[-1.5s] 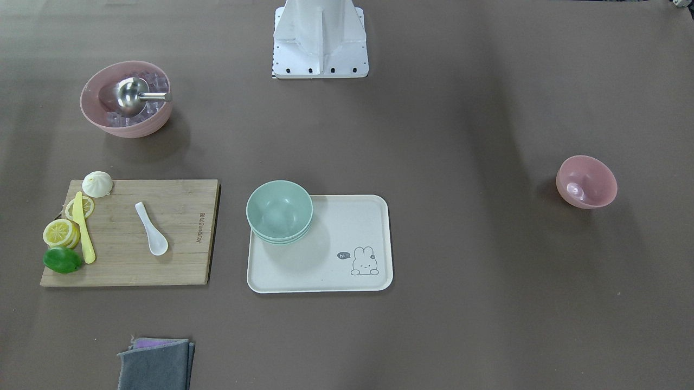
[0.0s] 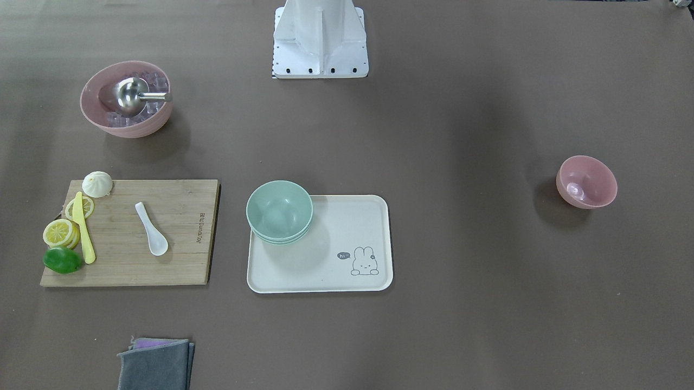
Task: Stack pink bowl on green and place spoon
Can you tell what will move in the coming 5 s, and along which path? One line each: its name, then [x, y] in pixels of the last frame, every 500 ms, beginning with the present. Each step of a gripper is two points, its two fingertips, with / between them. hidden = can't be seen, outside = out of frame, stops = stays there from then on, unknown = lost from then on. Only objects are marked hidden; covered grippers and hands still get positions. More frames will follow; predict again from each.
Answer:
small pink bowl: [587, 182] [587, 182] [587, 182] [587, 182] [587, 182] [586, 180] [579, 174] [559, 170] [504, 172] [441, 177] [376, 183]
robot's left gripper: outside outside/[693, 138] [688, 176]/[647, 166] [666, 192]/[626, 184] [641, 181]/[606, 171] [620, 177]/[609, 174] [611, 175]/[610, 174] [586, 166]/[585, 165] [506, 163]/[504, 163] [418, 158]/[416, 158] [367, 169]/[366, 169]
robot's right gripper: outside outside [4, 166]/outside [43, 176]/outside stops

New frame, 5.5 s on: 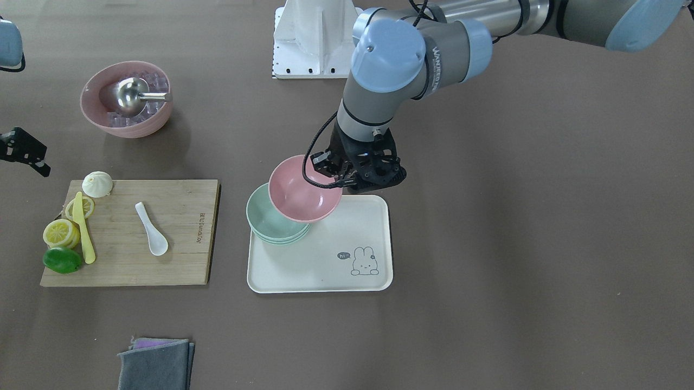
small pink bowl: [305, 188] [296, 194] [287, 199] [279, 205] stops
robot's left gripper: [325, 184]/[323, 184] [319, 189]/[317, 189] [315, 191]/[314, 192] [313, 193]/[311, 193] [331, 191]/[312, 192] [486, 182]/[441, 178] outside/[649, 164] outside stops
robot's right gripper: [47, 175]/outside [47, 175]/outside [48, 175]/outside [48, 176]/[0, 185] [53, 178]/[5, 189] [88, 179]/[41, 195] [132, 177]/[90, 196] [159, 192]/[125, 210] [156, 206]/[132, 218] [151, 211]/[132, 220] [148, 214]/[136, 220]

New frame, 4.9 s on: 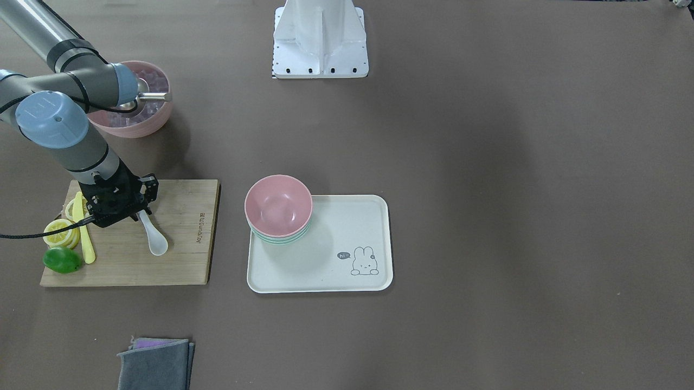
white spoon: [153, 231] [153, 234] [156, 235] [173, 227] [243, 207] [269, 200] [274, 200] [278, 199] stops
robot's right gripper: [149, 214]/[135, 220] [147, 215]/[138, 219] [151, 217]/[143, 221] [194, 193]/[185, 196] [264, 177]/[255, 178] [281, 181]/[272, 181] [284, 180]/[261, 183] [271, 193]/[226, 195] [192, 211]/[140, 213] [57, 212]/outside outside

